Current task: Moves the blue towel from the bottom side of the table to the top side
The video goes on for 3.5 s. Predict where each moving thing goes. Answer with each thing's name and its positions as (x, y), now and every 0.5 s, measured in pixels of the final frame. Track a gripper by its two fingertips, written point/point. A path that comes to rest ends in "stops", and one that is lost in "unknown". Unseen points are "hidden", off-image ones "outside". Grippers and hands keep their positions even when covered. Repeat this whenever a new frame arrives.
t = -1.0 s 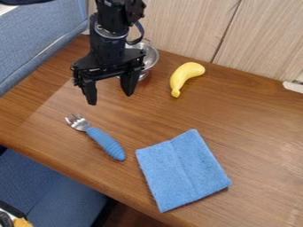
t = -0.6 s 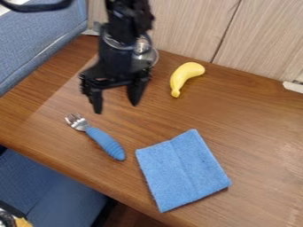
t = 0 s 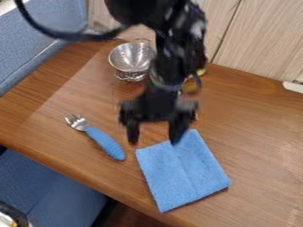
blue towel: (181, 170) (181, 170) (181, 170) (196, 159) (216, 134) (220, 123) (224, 112) (229, 101)
black robot gripper: (133, 144)/(174, 144) (132, 166)/(173, 176) (143, 177)/(180, 190) (162, 165)/(197, 177) (185, 141)/(219, 149) (189, 127)/(223, 134) (193, 113)/(228, 118) (198, 99)/(232, 103)

